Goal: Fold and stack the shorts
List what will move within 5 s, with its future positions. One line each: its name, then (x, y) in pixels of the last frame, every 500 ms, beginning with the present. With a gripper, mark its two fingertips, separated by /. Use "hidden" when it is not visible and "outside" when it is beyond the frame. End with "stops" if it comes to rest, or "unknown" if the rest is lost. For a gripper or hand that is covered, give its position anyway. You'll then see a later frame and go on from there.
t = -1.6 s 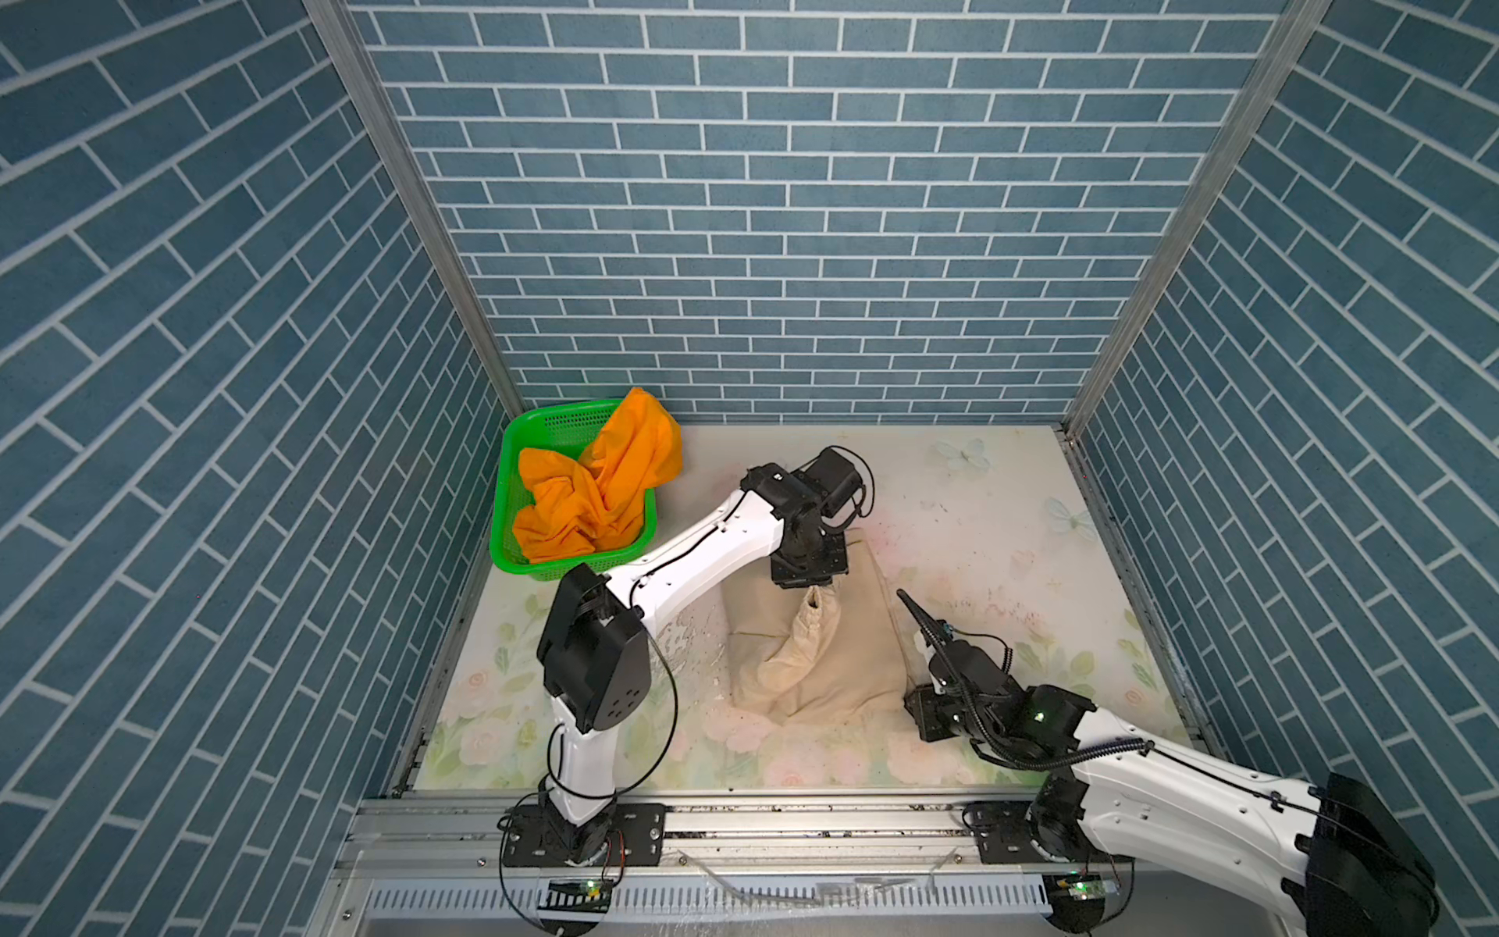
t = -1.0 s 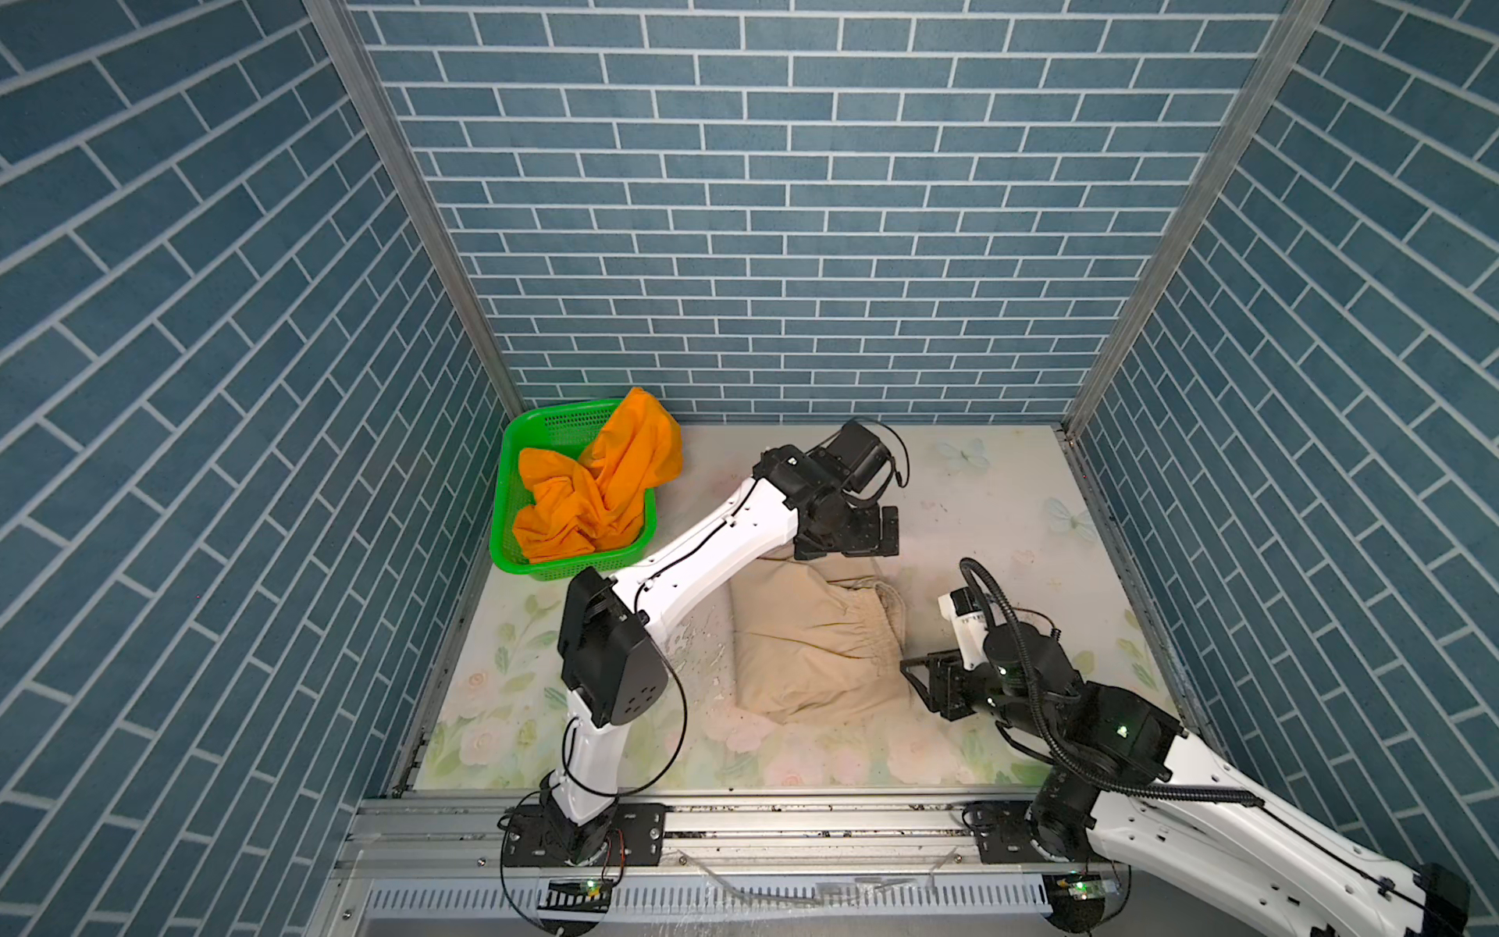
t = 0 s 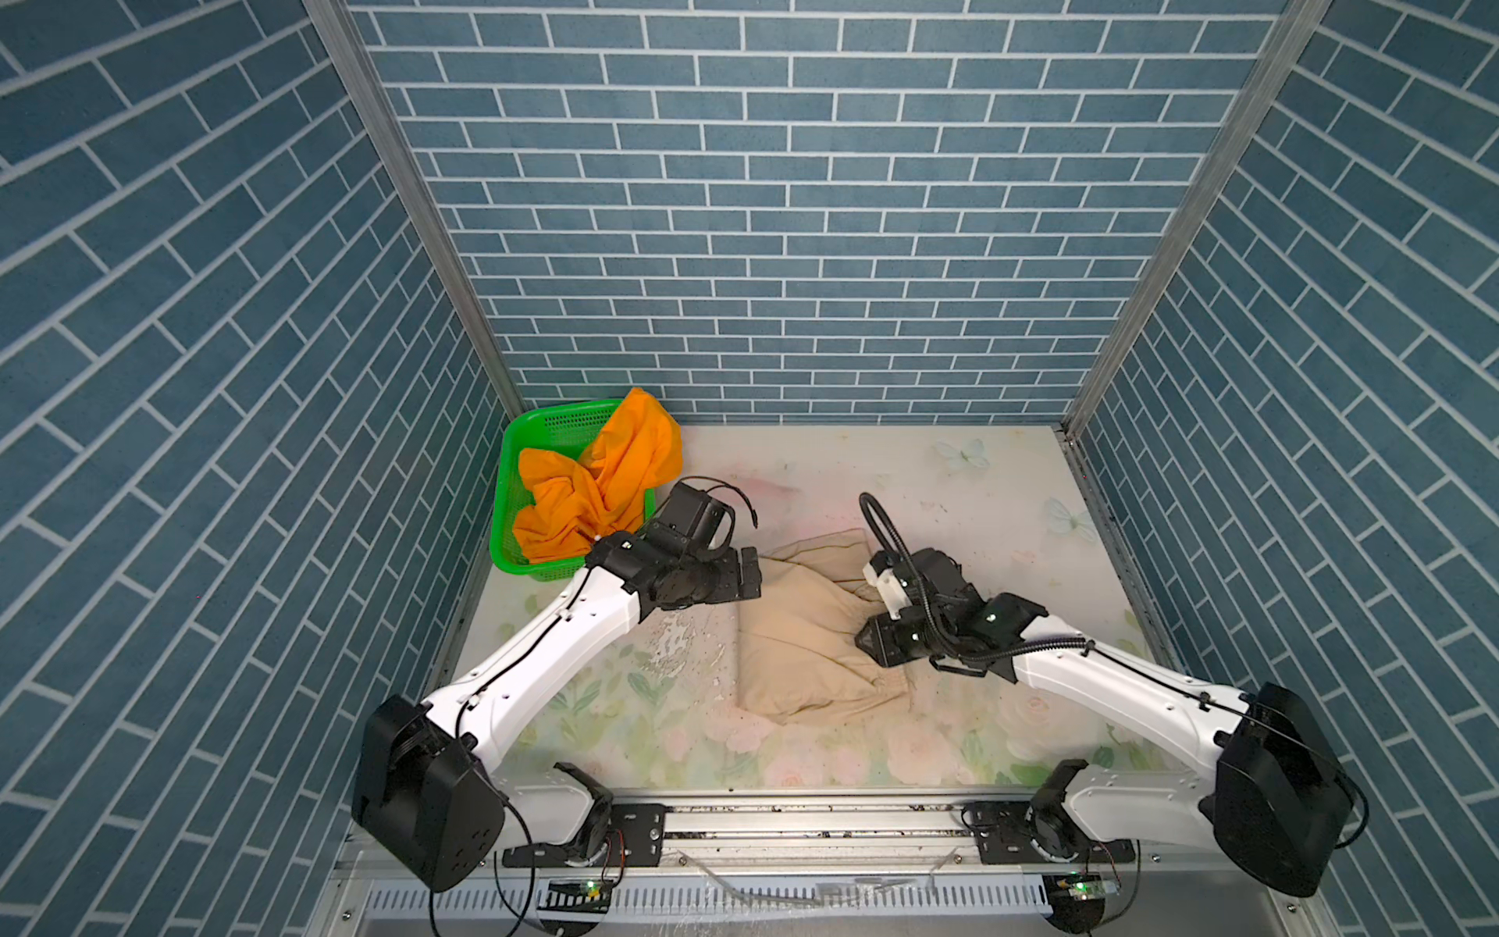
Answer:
beige shorts: (820, 632) (821, 632) (822, 632) (821, 626) (820, 621) (840, 572) (891, 522) (913, 516) (927, 519) (942, 522) (988, 518)
robot's left gripper: (700, 587)/(759, 578) (684, 589)/(744, 579) (645, 581)/(706, 566) (621, 595)/(684, 580) (609, 605)/(675, 590) (601, 608)/(667, 592) (601, 611)/(666, 593) (610, 607)/(673, 589) stops
robot's right gripper: (858, 642)/(872, 638) (855, 606)/(861, 605) (817, 606)/(845, 580) (795, 722)/(808, 669) (791, 714)/(803, 660) (786, 627)/(814, 591) (822, 516)/(859, 503) (878, 501)/(920, 495) (848, 518)/(892, 506) (870, 535)/(914, 521) (939, 528)/(983, 513)

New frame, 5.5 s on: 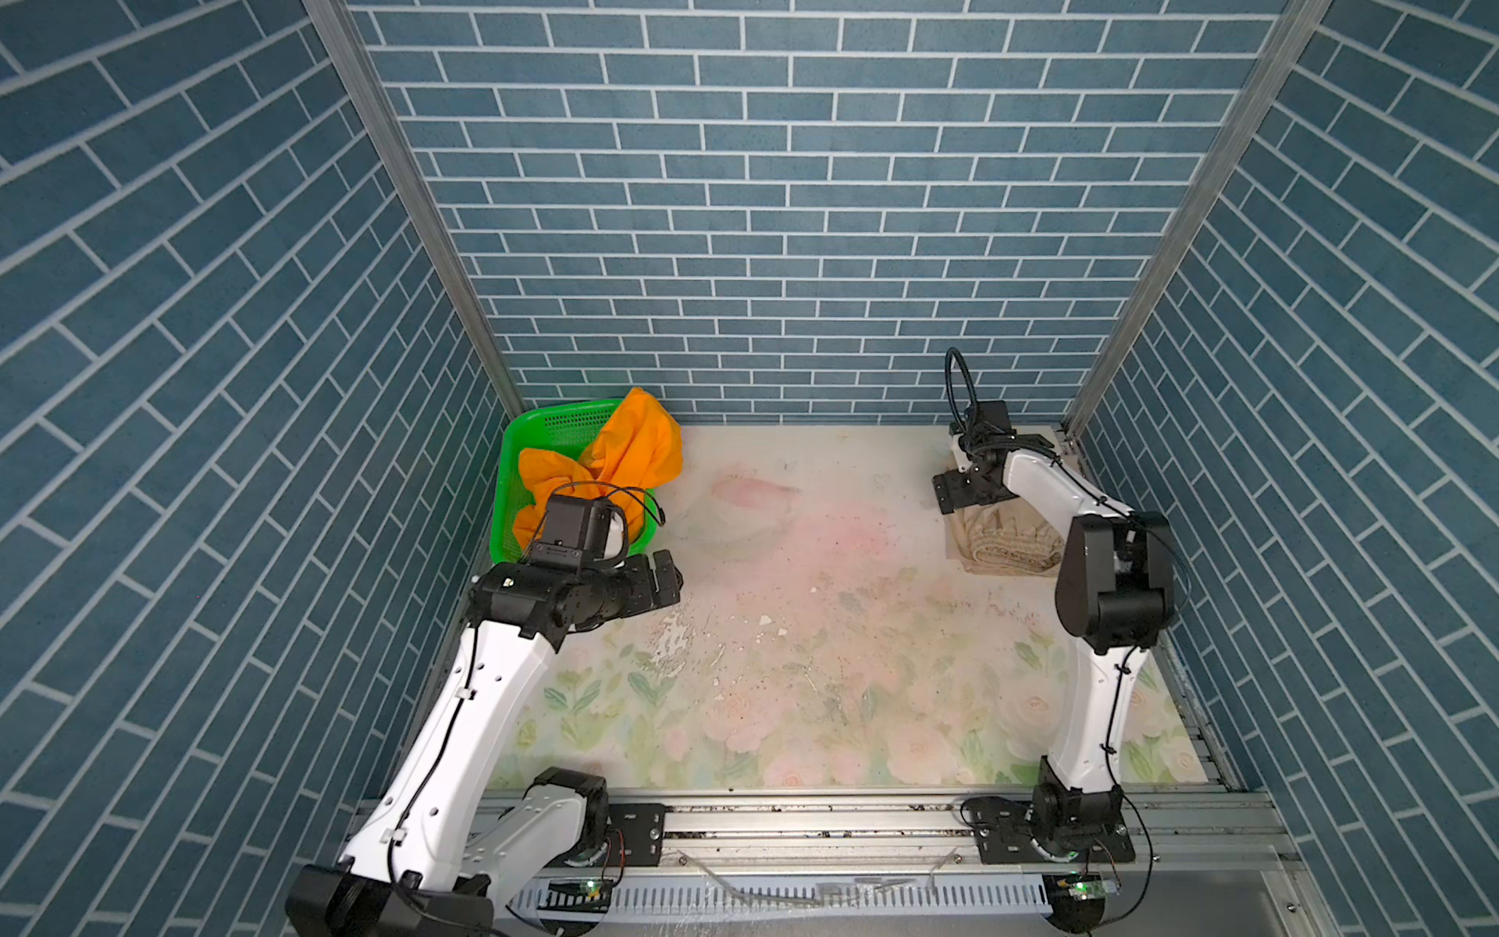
orange shorts: (600, 485) (600, 485) (600, 485) (600, 485) (600, 485) (600, 485) (600, 485) (594, 477) (647, 468) (786, 531) (765, 573)
robot's left gripper: (619, 598)/(681, 580) (612, 591)/(675, 575) (608, 588)/(671, 572) (591, 580)/(657, 564) (568, 486)/(639, 478) (554, 492)/(617, 493) (565, 505)/(590, 505) (572, 471)/(574, 471) (664, 345)/(666, 346) (758, 439)/(760, 439) (704, 493)/(760, 503)
robot's right gripper: (943, 501)/(989, 490) (1019, 570)/(1034, 574) (1018, 574)/(1020, 575) (1019, 543)/(1021, 544) (967, 520)/(1001, 523) (882, 586)/(913, 572) (881, 588)/(911, 574) (877, 583)/(907, 571) (866, 567)/(894, 555) (874, 569)/(905, 557) (898, 622)/(933, 613)

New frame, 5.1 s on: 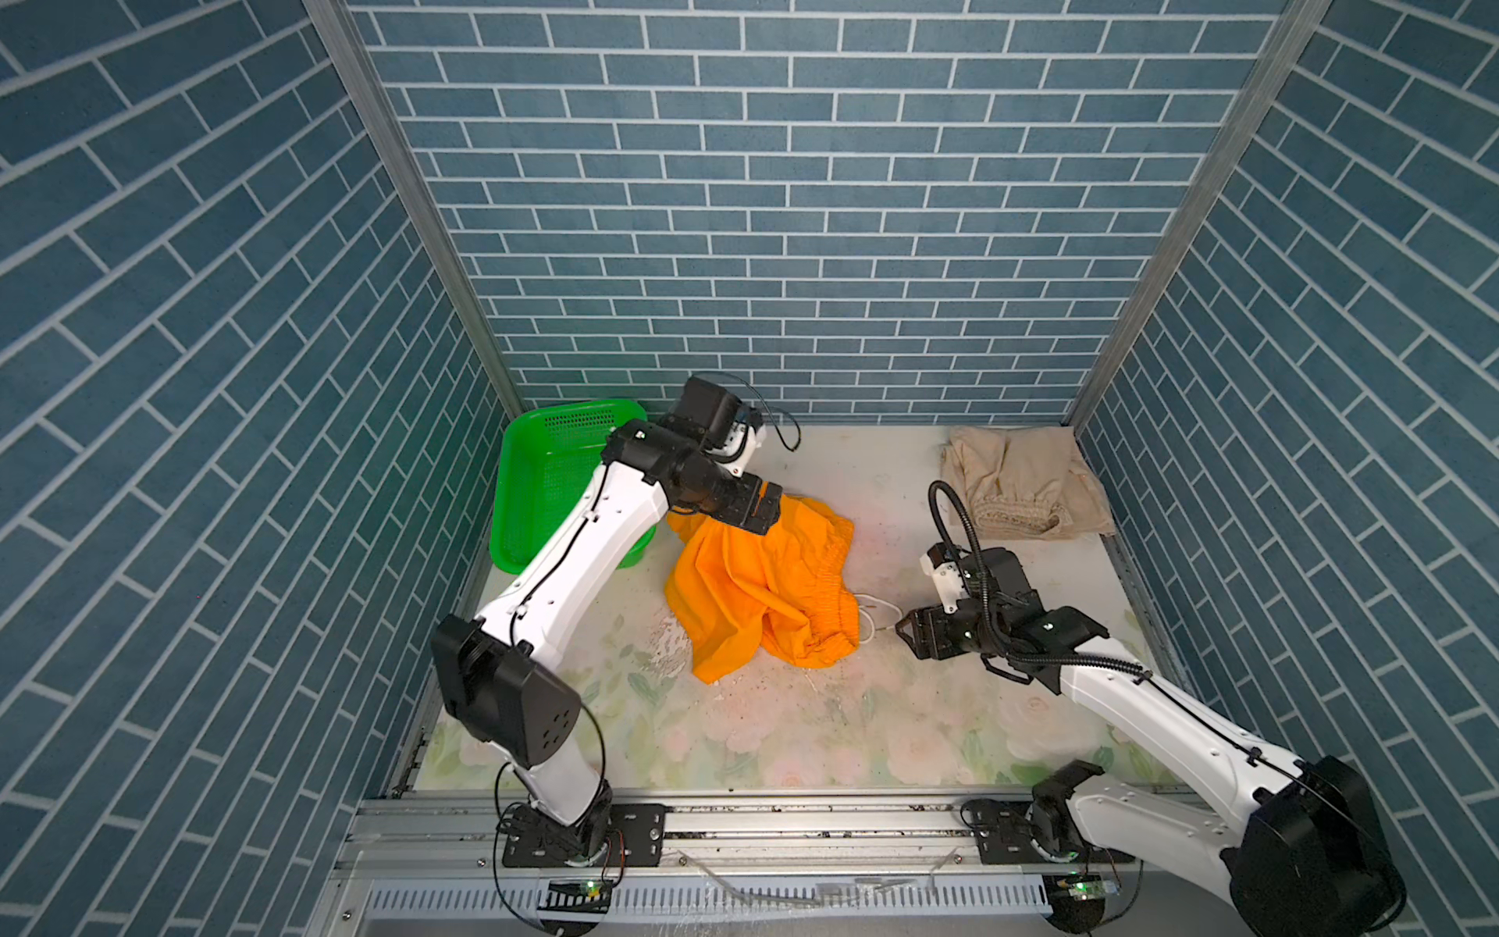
orange shorts: (761, 581) (759, 576) (754, 574) (746, 569) (736, 568) (720, 581) (711, 583) (724, 569) (768, 534) (819, 541) (836, 625)
robot's left gripper: (721, 499)/(778, 517) (772, 553)/(826, 597) (826, 630)/(868, 680) (832, 648)/(847, 667) (795, 568)/(797, 571) (689, 526)/(692, 528) (673, 524)/(676, 526) (668, 520)/(671, 522) (701, 439)/(704, 442) (690, 448)/(693, 451) (713, 445)/(716, 447)
robot's right gripper: (897, 628)/(934, 620) (930, 592)/(966, 597) (946, 588)/(980, 596) (945, 588)/(978, 596) (939, 592)/(973, 596) (848, 626)/(879, 603) (789, 652)/(815, 614) (809, 594)/(811, 592) (906, 430)/(908, 428) (974, 468)/(976, 465) (985, 461)/(987, 459)

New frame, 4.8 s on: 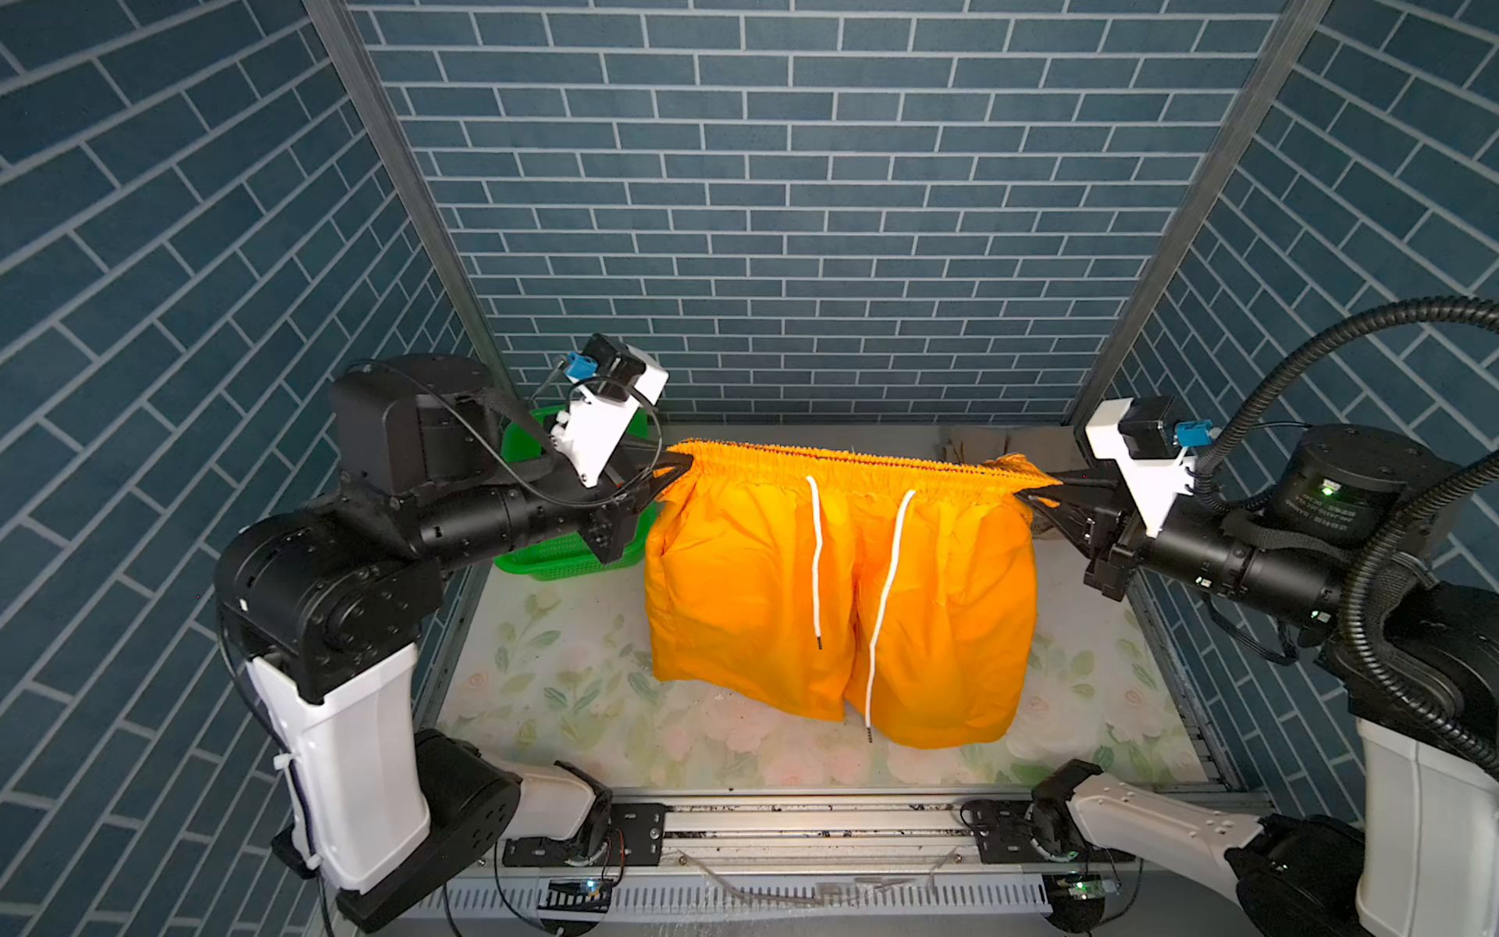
orange shorts: (843, 583) (833, 612) (827, 590) (827, 595) (827, 595) (827, 595) (828, 595) (854, 591) (875, 596) stops
robot's left gripper: (689, 454)/(692, 457) (728, 448)/(731, 449) (714, 437)/(733, 445) (708, 465)/(764, 477) (779, 647)/(831, 675) (792, 666)/(839, 693) (829, 698)/(838, 704) (897, 687)/(898, 688) (967, 653)/(1004, 672) (791, 485)/(850, 503) (723, 490)/(772, 497)
robot's right gripper: (1011, 478)/(1013, 476) (937, 456)/(939, 455) (882, 442)/(887, 440) (892, 441)/(929, 437) (999, 630)/(1043, 651) (997, 638)/(1032, 659) (1009, 636)/(1010, 637) (1045, 548)/(1045, 548) (1046, 475)/(1059, 477) (1022, 497)/(1058, 508) (997, 619)/(1031, 636)

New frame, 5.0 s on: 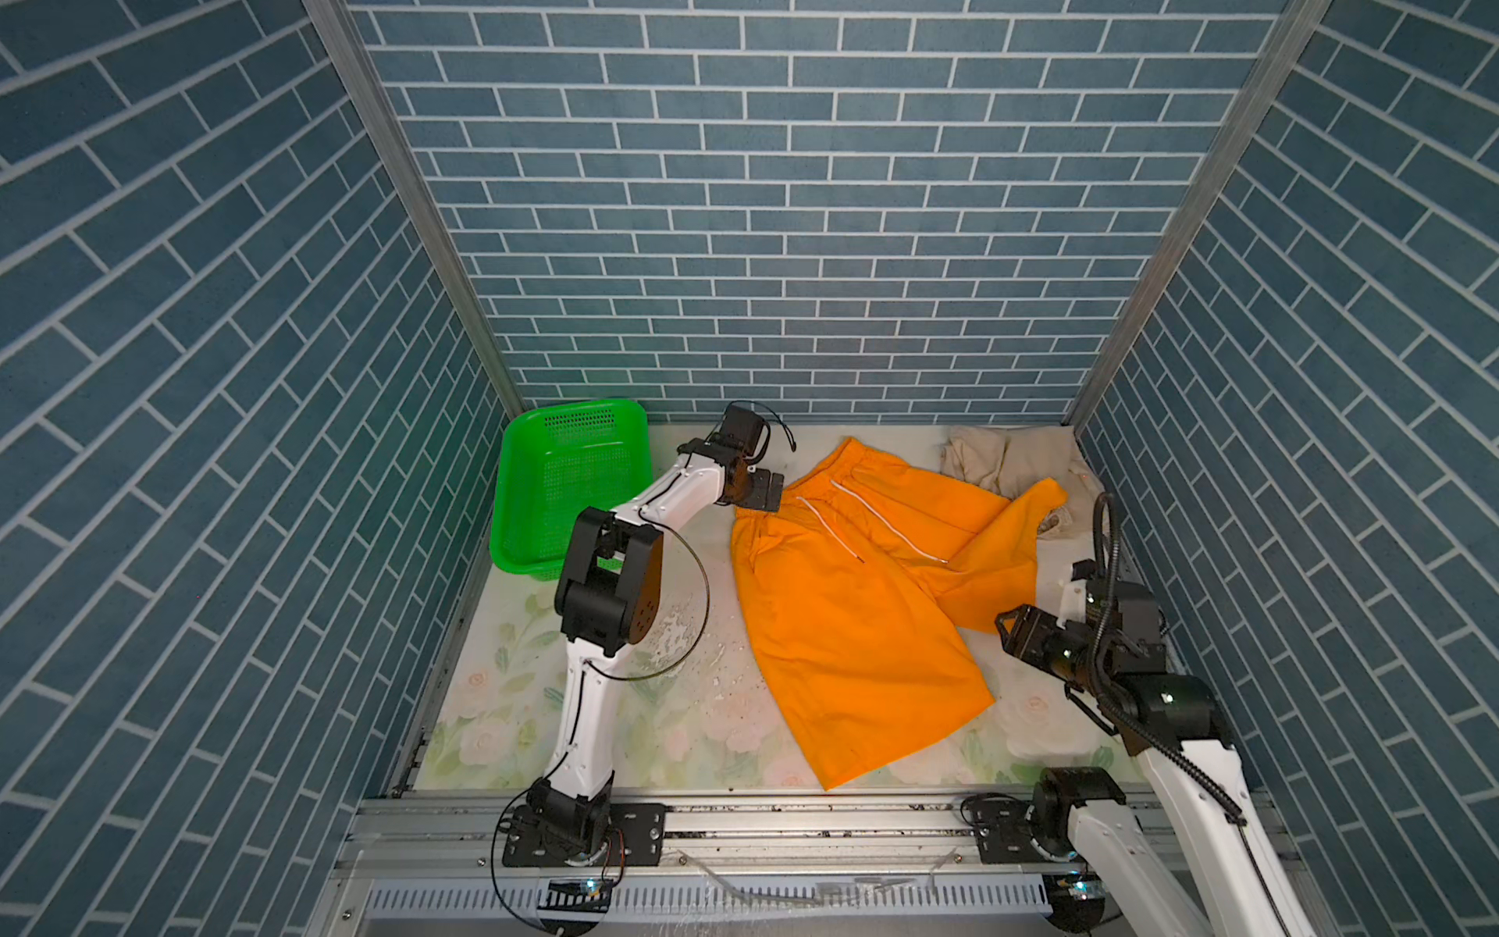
orange shorts: (878, 597) (878, 597) (877, 596) (873, 595) (870, 595) (845, 578) (809, 583) (789, 581) (783, 616) stops
robot's left gripper: (723, 490)/(772, 497) (716, 516)/(759, 517) (736, 514)/(741, 514) (729, 514)/(732, 514) (727, 508)/(730, 509) (687, 479)/(690, 479) (633, 521)/(636, 522) (615, 568)/(619, 569) (577, 649)/(582, 649) (575, 624)/(580, 624) (593, 612)/(597, 612)
robot's right gripper: (997, 619)/(1031, 636) (961, 637)/(993, 654) (902, 645)/(937, 648) (789, 751)/(820, 713) (810, 758)/(815, 751) (813, 735)/(814, 735) (855, 719)/(855, 718) (924, 625)/(925, 624) (943, 628)/(944, 627) (915, 566)/(916, 565) (888, 533)/(888, 532)

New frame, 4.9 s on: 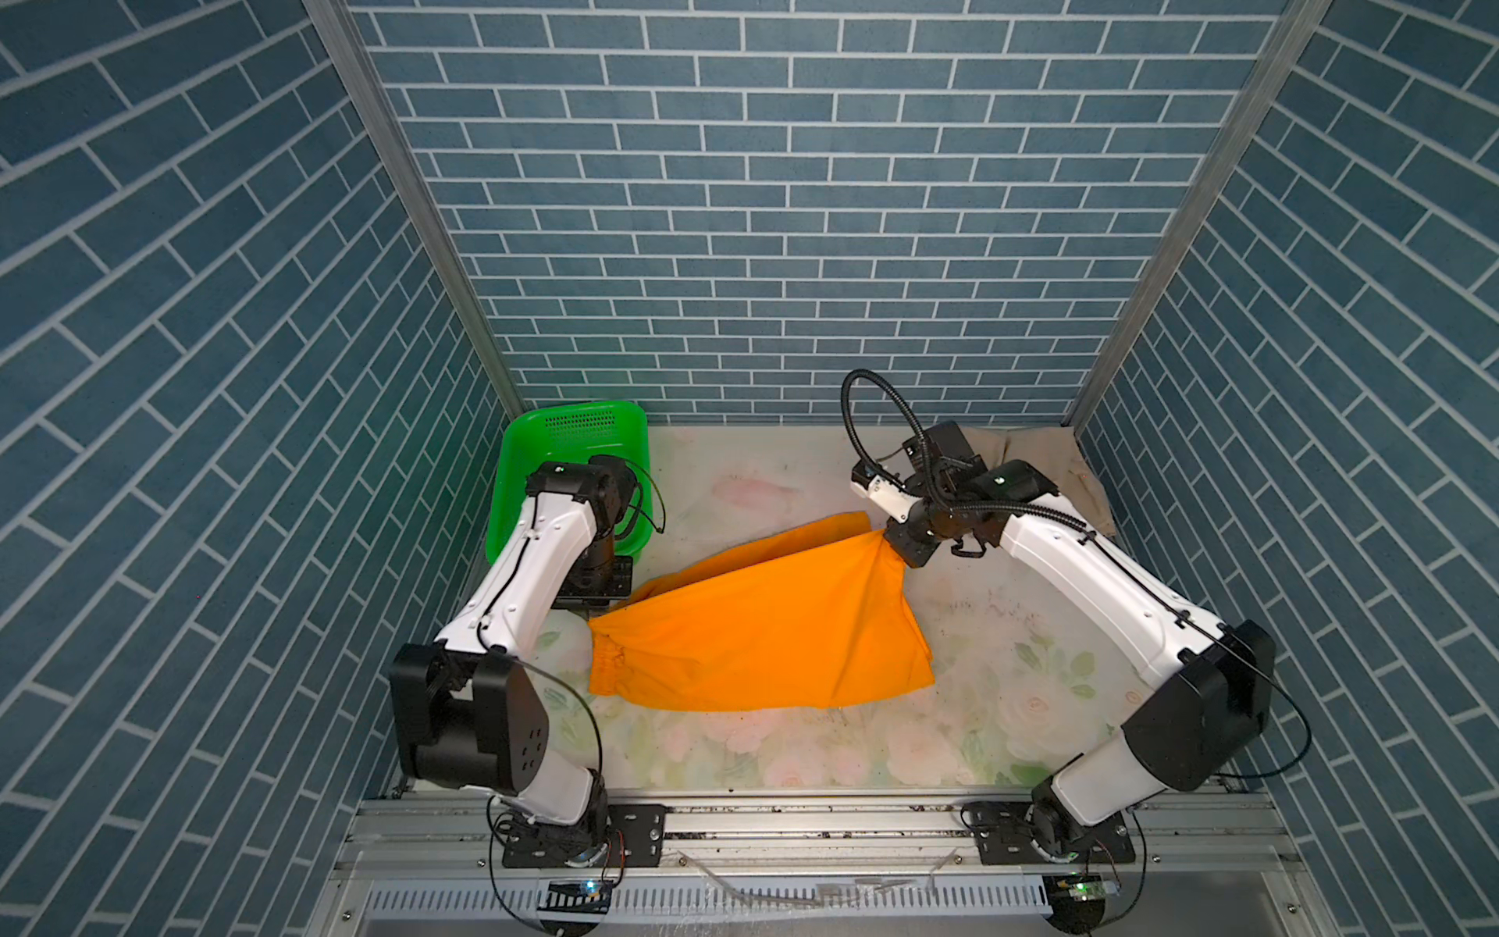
orange shorts: (780, 621) (777, 619) (775, 618) (775, 618) (775, 618) (775, 618) (804, 625) stops
robot's left gripper: (589, 617)/(592, 617) (600, 607)/(604, 607) (549, 593)/(614, 596) (533, 614)/(603, 592) (568, 638)/(625, 601) (572, 630)/(625, 592) (585, 624)/(634, 588) (616, 634)/(656, 598) (636, 602)/(674, 574) (649, 594)/(666, 584) (636, 582)/(648, 576)
robot's right gripper: (891, 535)/(892, 534) (873, 530)/(874, 529) (854, 522)/(877, 502) (898, 593)/(932, 586) (890, 617)/(923, 614) (901, 623)/(903, 623) (961, 636)/(962, 636) (957, 592)/(979, 601) (931, 583)/(955, 589) (915, 575)/(938, 576) (923, 562)/(924, 562)

